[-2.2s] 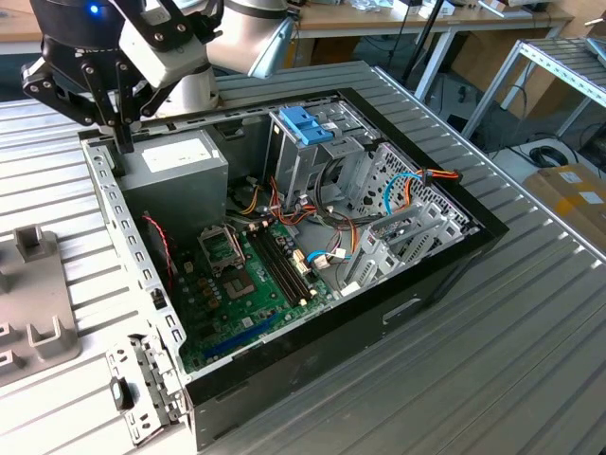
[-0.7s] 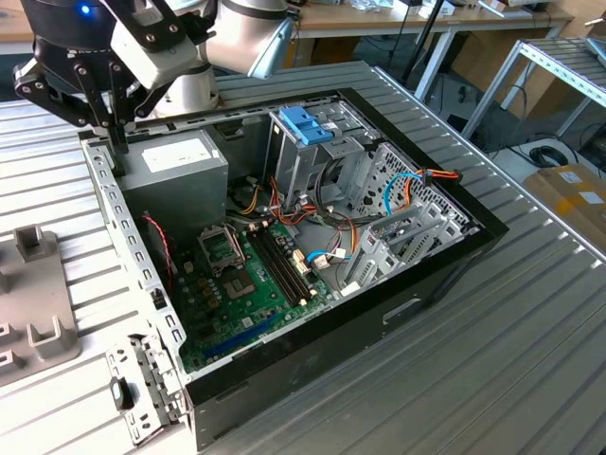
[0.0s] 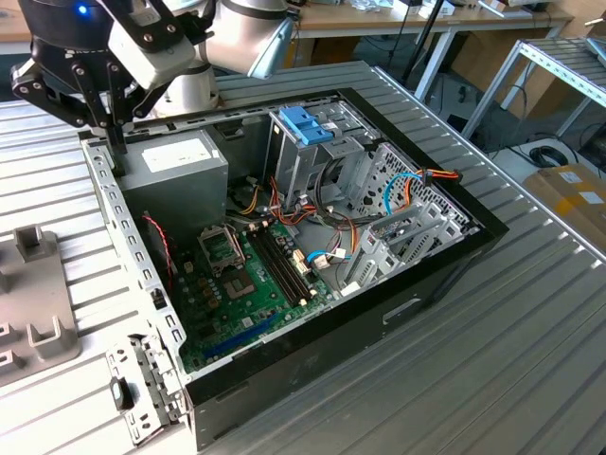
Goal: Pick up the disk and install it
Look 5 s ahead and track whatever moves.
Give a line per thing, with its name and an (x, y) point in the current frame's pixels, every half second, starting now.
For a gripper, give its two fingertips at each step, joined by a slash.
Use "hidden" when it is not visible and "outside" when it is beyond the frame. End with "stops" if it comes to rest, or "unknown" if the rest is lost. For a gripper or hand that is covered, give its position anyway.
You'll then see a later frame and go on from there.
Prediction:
gripper: (125, 155)/(125, 155) (124, 156)/(124, 156) (123, 156)/(123, 156) (122, 156)/(122, 156) (121, 156)/(121, 156) (120, 157)/(119, 157) (118, 157)/(118, 157) (116, 157)/(116, 157) (114, 158)/(114, 158) (112, 158)/(112, 159) (109, 159)/(109, 159)

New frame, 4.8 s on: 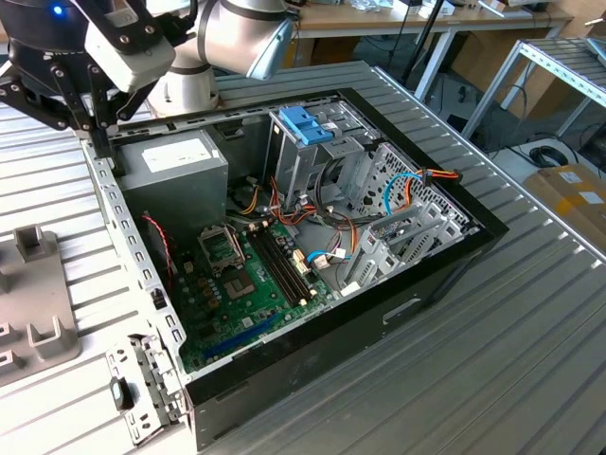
gripper: (110, 159)/(110, 159) (107, 159)/(107, 159) (104, 160)/(104, 160) (102, 161)/(102, 161) (100, 161)/(100, 161) (98, 161)/(98, 162) (96, 162)/(96, 162) (94, 162)/(94, 162) (92, 163)/(92, 163) stops

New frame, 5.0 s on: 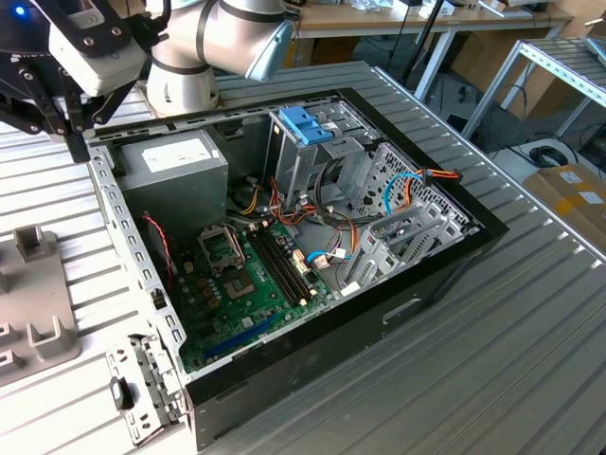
gripper: (88, 164)/(88, 164) (87, 164)/(86, 164) (84, 164)/(84, 164) (82, 165)/(82, 165) (80, 165)/(80, 165) (78, 166)/(78, 166) (77, 166)/(77, 166) (76, 166)/(75, 166) (74, 167)/(74, 167) stops

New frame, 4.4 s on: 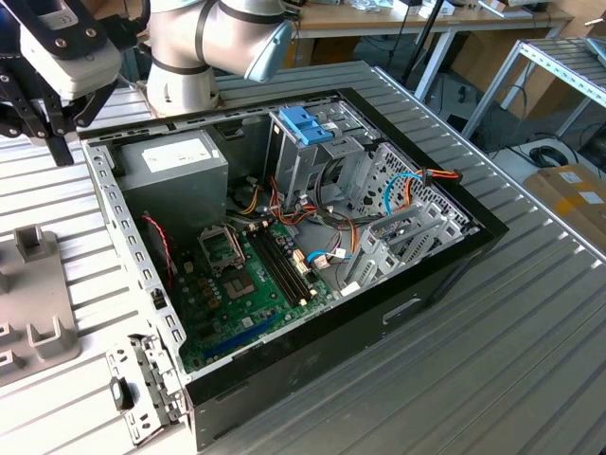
gripper: (72, 167)/(72, 167) (70, 168)/(70, 168) (68, 168)/(68, 168) (66, 168)/(66, 169) (64, 169)/(64, 169) (63, 169)/(63, 169) (61, 169)/(61, 169) (60, 170)/(60, 170) stops

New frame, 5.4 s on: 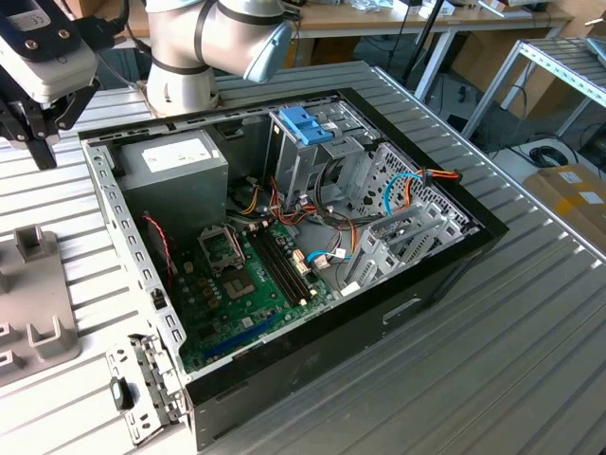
gripper: (55, 171)/(55, 171) (54, 171)/(53, 171) (52, 171)/(52, 171) (52, 172)/(51, 172) (50, 172)/(50, 172) (48, 172)/(48, 173) (46, 173)/(46, 173) (44, 173)/(44, 173) stops

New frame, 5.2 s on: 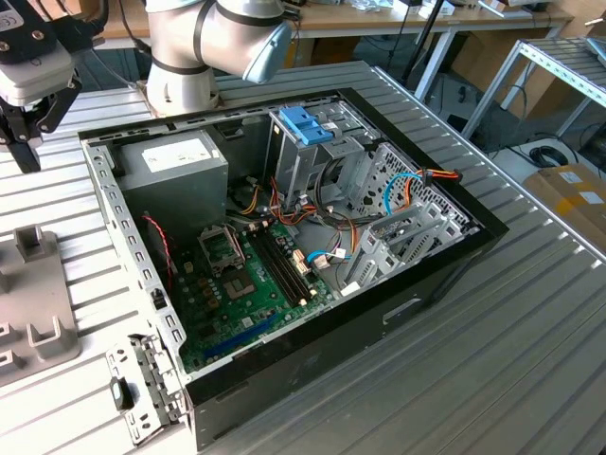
gripper: (40, 174)/(39, 174) (38, 175)/(38, 175) (36, 175)/(35, 175) (33, 176)/(33, 176) (31, 176)/(31, 176) (28, 177)/(28, 177) (24, 178)/(24, 178) (21, 178)/(21, 178) (19, 179)/(19, 179) stops

